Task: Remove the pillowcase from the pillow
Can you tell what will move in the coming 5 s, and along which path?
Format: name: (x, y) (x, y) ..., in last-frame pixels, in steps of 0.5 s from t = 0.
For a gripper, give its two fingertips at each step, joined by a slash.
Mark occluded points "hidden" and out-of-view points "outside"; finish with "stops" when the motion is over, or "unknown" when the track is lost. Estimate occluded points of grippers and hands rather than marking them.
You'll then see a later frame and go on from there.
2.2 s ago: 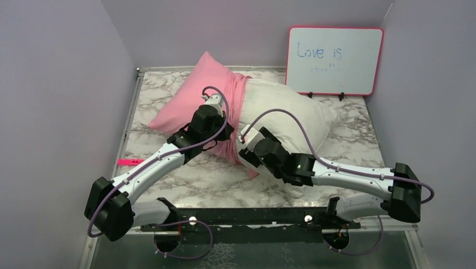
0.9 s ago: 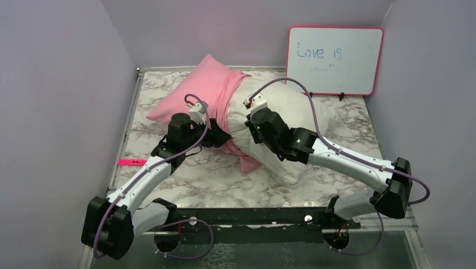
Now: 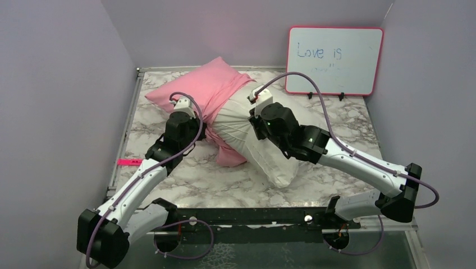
pink pillowcase: (202, 102) (202, 103) (202, 103) (203, 103) (204, 104) (205, 106) (203, 110) (198, 114) (199, 126) (199, 136) (196, 137)
white pillow: (244, 117) (243, 121) (245, 124) (248, 126) (247, 124) (249, 127) (251, 131) (251, 137) (254, 144) (257, 150) (255, 149)
robot's left gripper: (204, 124)/(204, 124) (204, 121)/(204, 121) (208, 123)/(208, 123) (210, 122)/(210, 122) (205, 121)/(215, 122) (214, 128)/(225, 130) (203, 124)/(203, 124) (192, 124)/(193, 124) (185, 121)/(204, 122) (208, 126)/(221, 129) (204, 126)/(204, 126)
robot's right gripper: (253, 119)/(253, 119) (246, 127)/(247, 126) (227, 141)/(235, 128) (224, 147)/(236, 128) (238, 132)/(239, 132) (238, 135)/(239, 135) (240, 143)/(240, 142) (247, 153)/(247, 152) (245, 168)/(245, 167) (251, 180)/(251, 180) (257, 177)/(257, 177)

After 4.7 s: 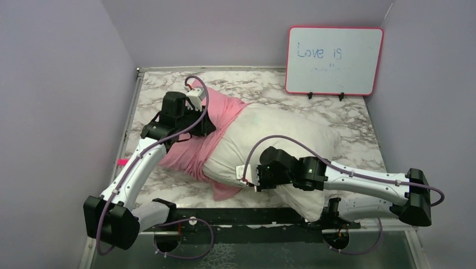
pink pillowcase: (199, 137) (194, 137) (190, 138) (185, 140) (182, 142) (183, 142) (183, 141) (184, 140) (184, 145) (185, 158) (187, 156)
white pillow: (257, 151) (255, 149) (253, 146) (249, 140) (246, 136) (254, 140) (253, 144) (252, 149) (250, 156) (248, 166) (250, 164)
robot's left gripper: (213, 127)/(215, 128) (191, 124)/(191, 124) (208, 118)/(221, 123) (216, 129)/(216, 129) (192, 125)/(192, 125) (196, 125)/(196, 125) (198, 130)/(198, 130) (201, 132)/(201, 132) (197, 102)/(209, 104) (214, 115)/(224, 118) (223, 118)/(223, 118)
robot's right gripper: (253, 180)/(253, 180) (260, 175)/(260, 175) (259, 176)/(259, 175) (261, 173)/(261, 173) (262, 167)/(262, 166) (245, 165)/(249, 142) (241, 99)/(257, 91) (239, 119)/(239, 119) (234, 122)/(234, 121) (236, 136)/(236, 135) (244, 132)/(245, 132)

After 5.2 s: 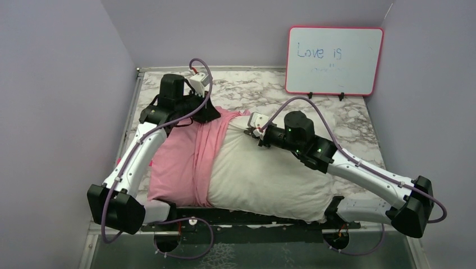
pink pillowcase: (187, 155) (187, 147) (184, 147) (186, 147) (186, 148) (183, 149) (181, 150) (184, 141) stops
white pillow: (251, 163) (251, 156) (250, 155) (251, 156) (251, 156) (251, 156) (251, 156) (258, 152) (255, 146) stops
robot's left gripper: (218, 114)/(218, 114) (196, 99)/(196, 99) (190, 97)/(191, 97) (211, 93)/(222, 98) (217, 106)/(221, 108) (192, 106)/(192, 106) (179, 101)/(195, 103) (172, 119)/(193, 119) (185, 131)/(202, 129) (185, 131)/(203, 130) (185, 135)/(202, 134)
robot's right gripper: (246, 129)/(246, 129) (249, 121)/(249, 121) (248, 122)/(248, 122) (248, 123)/(248, 123) (248, 123)/(248, 123) (250, 122)/(250, 121) (251, 121)/(252, 121) (253, 113)/(254, 113) (236, 101)/(245, 91) (244, 153)/(255, 146) (237, 208)/(252, 199)

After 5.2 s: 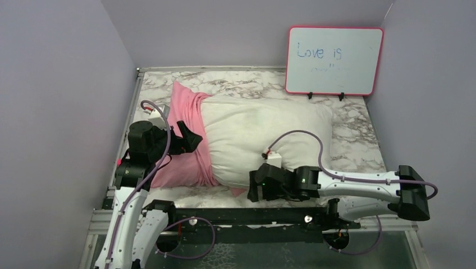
pink pillowcase: (182, 140) (194, 144) (199, 147) (198, 146) (197, 143) (196, 139) (199, 138) (207, 140) stops
white pillow: (255, 146) (256, 129) (261, 124) (260, 123) (260, 121) (262, 119) (271, 121) (284, 126) (283, 130) (283, 133) (283, 141)
robot's left gripper: (185, 138)/(202, 137) (194, 152)/(208, 151) (201, 149)/(214, 148) (218, 157)/(232, 158) (222, 169)/(239, 168) (224, 156)/(226, 156) (210, 159)/(210, 159) (210, 159)/(210, 159) (210, 163)/(219, 164) (210, 150)/(229, 155) (181, 123)/(205, 120)
robot's right gripper: (249, 195)/(268, 192) (265, 148)/(279, 154) (257, 143)/(274, 150) (260, 148)/(263, 150) (259, 145)/(259, 146) (260, 145)/(260, 145) (277, 142)/(277, 142) (296, 142)/(302, 144) (256, 120)/(277, 115) (248, 130)/(262, 126) (251, 151)/(260, 151)

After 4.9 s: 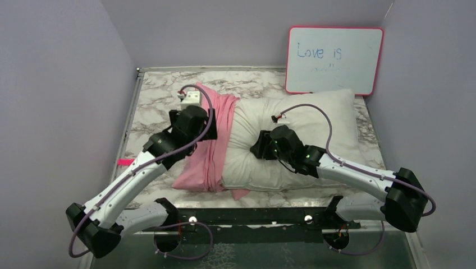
pink pillowcase: (207, 143) (207, 141) (201, 139) (189, 138) (193, 144) (193, 144) (192, 144) (190, 143) (191, 143) (193, 142) (192, 137)
white pillow: (283, 141) (283, 141) (283, 141) (283, 140) (283, 140) (282, 140) (281, 139) (279, 139) (279, 137) (280, 135) (276, 133)
robot's left gripper: (189, 127)/(213, 127) (195, 134)/(208, 129) (179, 120)/(179, 120) (129, 120)/(129, 120) (154, 131)/(168, 123) (202, 145)/(211, 143) (178, 126)/(178, 126) (165, 132)/(184, 126) (192, 161)/(203, 152) (193, 147)/(193, 147) (168, 132)/(168, 132)
robot's right gripper: (252, 152)/(261, 151) (250, 150)/(260, 150) (252, 148)/(262, 148) (254, 146)/(264, 146) (253, 146)/(263, 146) (251, 145)/(261, 145) (251, 144)/(261, 144) (251, 143)/(262, 143) (251, 139)/(262, 138) (260, 129)/(270, 130) (263, 127)/(273, 127)

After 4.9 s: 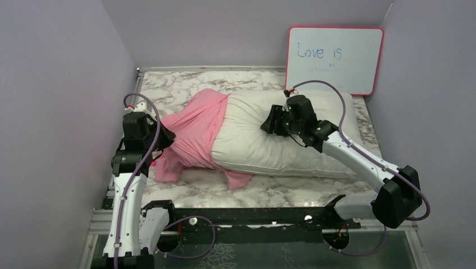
white pillow: (277, 133) (271, 133) (269, 132) (271, 128) (276, 125) (276, 124) (276, 122) (277, 121) (285, 122) (288, 133) (284, 143)
robot's left gripper: (173, 133)/(173, 133) (163, 131)/(163, 131) (169, 132)/(169, 132) (171, 132)/(172, 132) (162, 135)/(181, 126) (186, 154)/(198, 146) (185, 156)/(199, 148) (188, 145)/(188, 145) (160, 135)/(160, 135) (140, 142)/(163, 132) (166, 118)/(186, 112)
robot's right gripper: (263, 127)/(273, 128) (262, 129)/(274, 128) (236, 186)/(239, 162) (232, 157)/(235, 149) (242, 139)/(242, 138) (240, 140)/(240, 140) (239, 139)/(240, 139) (242, 135)/(242, 134) (257, 140)/(258, 140) (261, 161)/(263, 158) (244, 142)/(257, 121)

